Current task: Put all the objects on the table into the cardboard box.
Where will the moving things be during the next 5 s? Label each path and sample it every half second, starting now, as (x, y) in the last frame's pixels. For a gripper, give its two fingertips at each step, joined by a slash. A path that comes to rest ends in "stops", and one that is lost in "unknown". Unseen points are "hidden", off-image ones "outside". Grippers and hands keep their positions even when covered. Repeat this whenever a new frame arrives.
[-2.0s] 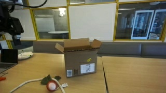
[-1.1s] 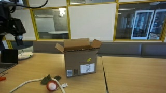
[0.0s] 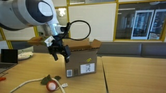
gripper: (68, 62)/(57, 60) (81, 71)/(70, 66) (88, 82)/(76, 75) outside/(79, 88) outside/(83, 92) outside outside outside outside outside outside

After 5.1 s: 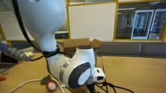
orange can: hidden hidden (75, 43) (73, 42) (71, 39) (73, 44) hidden hidden hidden hidden hidden
gripper: outside (94, 75)/(88, 72) (83, 50)/(77, 49) (71, 39)/(67, 39) (70, 37)/(66, 37) (76, 44)/(72, 43) (78, 46)/(72, 44) (79, 43)/(73, 41) (74, 39)/(69, 38) (62, 44)/(57, 42) (54, 55)/(50, 52)

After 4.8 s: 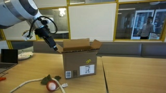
red plush radish with green leaves: (51, 83) (51, 83) (51, 83) (51, 83) (51, 84) (51, 84) (51, 84) (52, 83) (55, 79) (58, 68) (50, 58)
white rope: (42, 80) (42, 80) (42, 80) (42, 80) (42, 80) (42, 80) (42, 80) (42, 80) (44, 79) (47, 78) (47, 78)
gripper: (57, 50)/(52, 47) (51, 63)/(46, 58) (51, 72)/(45, 66) (52, 81)/(47, 75) (53, 85)/(47, 79) (52, 88)/(47, 82) (52, 89)/(48, 85) (52, 87)/(50, 86) (56, 82)/(55, 81) (58, 68)/(57, 68) (53, 59)/(52, 58)

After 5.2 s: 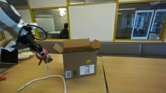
red plush radish with green leaves: (44, 55) (33, 43) (45, 34) (55, 37) (65, 43) (75, 49) (78, 53) hidden hidden hidden hidden
gripper: (43, 55)/(42, 55) (32, 43)/(31, 43) (45, 32)/(44, 32) (60, 35)/(59, 35) (69, 44)/(68, 43) (75, 51)/(74, 50) (78, 54)/(75, 51) (78, 48)/(72, 45) (72, 41)/(66, 38) (55, 46)/(49, 43) (44, 52)/(36, 50)

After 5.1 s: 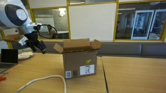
gripper: (44, 53)/(36, 51) (52, 60)/(41, 60) (61, 68)/(50, 68) (67, 76)/(57, 76) (68, 83)/(58, 82) (71, 86)/(61, 84) (71, 89)/(62, 87) outside/(60, 91) outside/(61, 92) (65, 92)/(63, 92) (68, 91)/(67, 91)

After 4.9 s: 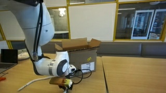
white rope: (48, 79) (51, 79) (57, 77) (61, 69) (61, 56) (62, 43) (65, 45) (66, 50) (65, 54) (64, 55) (64, 55)
gripper: (67, 92)/(66, 92) (71, 81)/(69, 81) (72, 71)/(71, 71) (66, 54)/(65, 55) (58, 38)/(57, 39) (58, 22)/(57, 22) (64, 24)/(63, 25) (73, 34)/(72, 34) (80, 45)/(79, 45) (82, 54)/(82, 54) (82, 53)/(79, 52)

